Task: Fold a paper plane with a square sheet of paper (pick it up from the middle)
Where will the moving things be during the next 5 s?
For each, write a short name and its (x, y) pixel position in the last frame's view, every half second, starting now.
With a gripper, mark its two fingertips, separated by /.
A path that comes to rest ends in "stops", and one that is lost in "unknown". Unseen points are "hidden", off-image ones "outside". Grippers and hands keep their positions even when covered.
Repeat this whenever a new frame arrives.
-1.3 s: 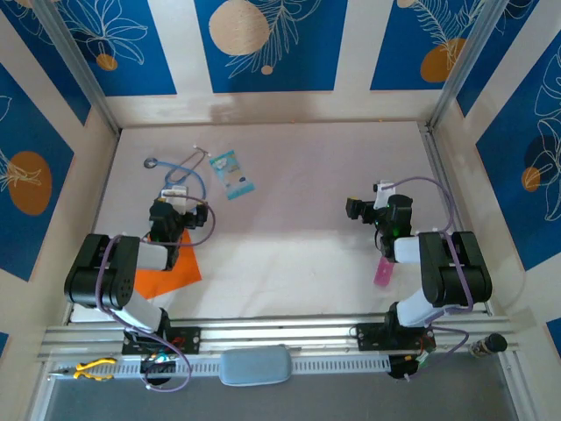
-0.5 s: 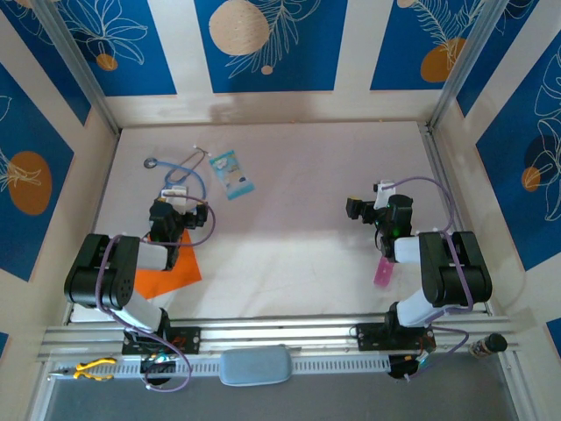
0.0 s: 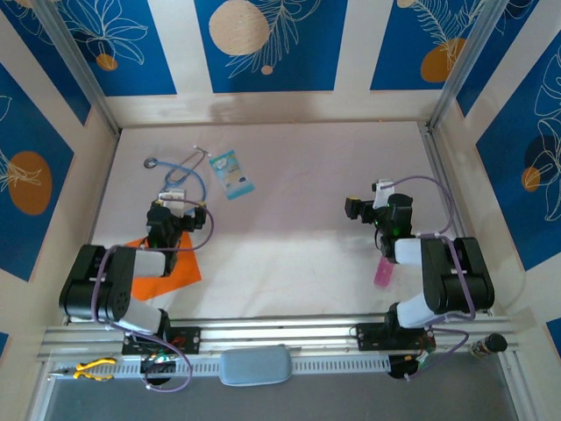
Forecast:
orange square paper: (162, 262) (162, 262) (162, 262) (163, 262) (171, 262) (202, 261) (226, 256) (231, 254) (237, 253) (245, 251) (253, 249)
robot's left gripper: (168, 201)/(198, 203) (139, 200)/(169, 186) (152, 256)/(179, 239) (157, 261)/(183, 244) (164, 260)/(189, 242) (197, 259)/(224, 244) (237, 245)/(265, 233) (214, 235)/(245, 231) (215, 247)/(245, 245) (232, 246)/(261, 244) (238, 242)/(268, 239)
robot's right gripper: (352, 198)/(380, 195) (352, 169)/(376, 176) (306, 210)/(328, 216) (301, 218)/(325, 225) (305, 219)/(329, 229) (308, 221)/(333, 231) (327, 223)/(351, 237) (320, 226)/(340, 238) (298, 230)/(323, 239) (302, 234)/(328, 242) (301, 233)/(326, 242)

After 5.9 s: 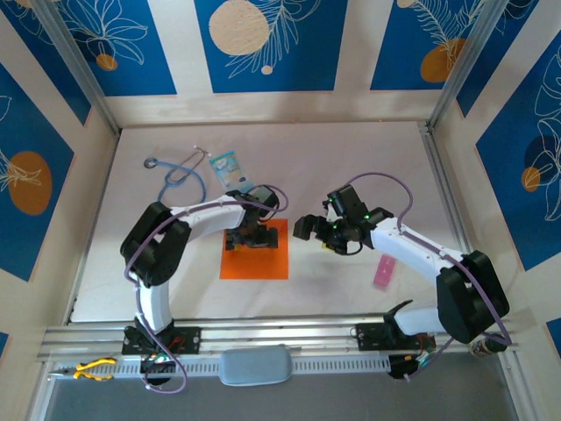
orange square paper: (254, 249) (254, 249) (254, 249) (259, 247) (263, 246) (279, 239) (291, 234) (288, 238) (283, 242) (278, 244) (274, 245)
robot's left gripper: (239, 248)/(269, 248) (240, 248)/(270, 249) (241, 248)/(270, 249) (248, 247)/(265, 248) (258, 244)/(269, 245) (271, 240)/(281, 240) (286, 232)/(293, 228) (281, 239)/(288, 235) (271, 245)/(282, 241) (262, 242)/(275, 239) (258, 244)/(271, 242)
robot's right gripper: (298, 235)/(323, 245) (299, 237)/(325, 246) (299, 236)/(325, 246) (304, 235)/(331, 246) (312, 232)/(339, 244) (318, 229)/(342, 245) (321, 214)/(340, 229) (305, 227)/(322, 238) (299, 230)/(316, 239) stops

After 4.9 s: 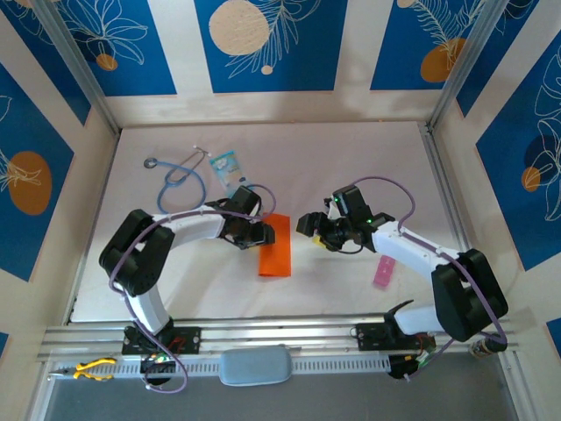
robot's left gripper: (258, 244)/(271, 242) (258, 244)/(272, 242) (257, 245)/(272, 243) (257, 245)/(272, 243) (257, 245)/(272, 243) (257, 245)/(272, 244) (257, 245)/(273, 244) (257, 246)/(273, 244) (257, 246)/(273, 244) (257, 245)/(273, 244) (259, 227)/(267, 225)
robot's right gripper: (298, 230)/(313, 240) (298, 232)/(313, 241) (297, 233)/(313, 242) (298, 233)/(314, 242) (299, 235)/(312, 243) (299, 237)/(312, 245) (302, 243)/(305, 244) (288, 245)/(288, 245) (282, 244)/(282, 244) (284, 245)/(284, 245) (286, 240)/(286, 240)

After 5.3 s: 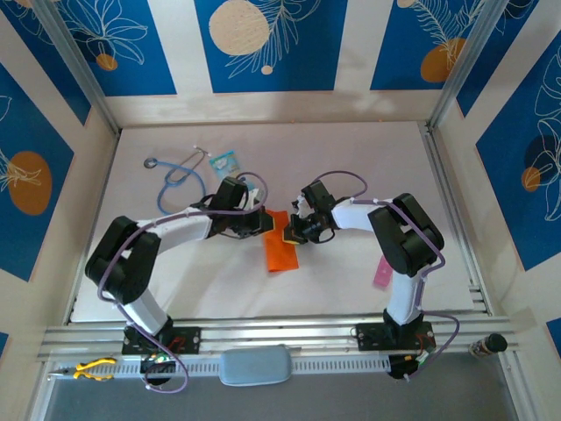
robot's left gripper: (274, 228)/(274, 227) (274, 239)/(274, 239) (267, 246)/(267, 246) (271, 239)/(272, 239) (269, 254)/(269, 253) (270, 252)/(271, 252) (271, 259)/(272, 259) (270, 259)/(272, 258) (272, 266)/(273, 266) (270, 271)/(271, 271) (265, 271)/(266, 271)

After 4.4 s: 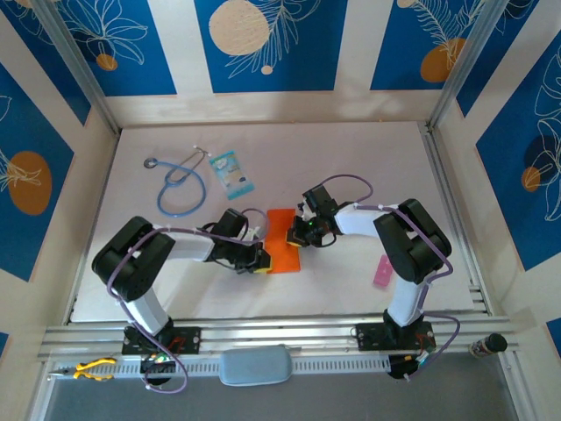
robot's left gripper: (271, 269)/(272, 269) (265, 277)/(265, 277) (267, 234)/(268, 233) (269, 238)/(270, 238) (268, 239)/(269, 239) (267, 230)/(268, 230) (266, 225)/(268, 224) (265, 223)/(266, 222) (262, 217)/(263, 216) (260, 213)/(261, 212) (257, 204)/(258, 204)

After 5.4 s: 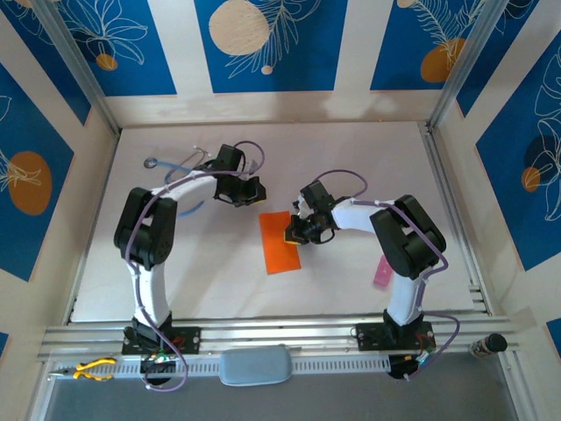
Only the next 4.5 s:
robot's left gripper: (265, 200)/(266, 200) (267, 222)/(268, 222) (267, 221)/(269, 221) (265, 227)/(267, 226) (265, 227)/(266, 226) (267, 225)/(269, 224) (271, 222)/(272, 222) (272, 219)/(272, 219) (270, 216)/(275, 215) (265, 207)/(272, 206)
robot's right gripper: (287, 241)/(287, 241) (290, 234)/(294, 235) (298, 246)/(305, 249) (296, 256)/(304, 261) (290, 257)/(298, 261) (288, 253)/(293, 257) (288, 247)/(294, 251) (290, 245)/(294, 248) stops

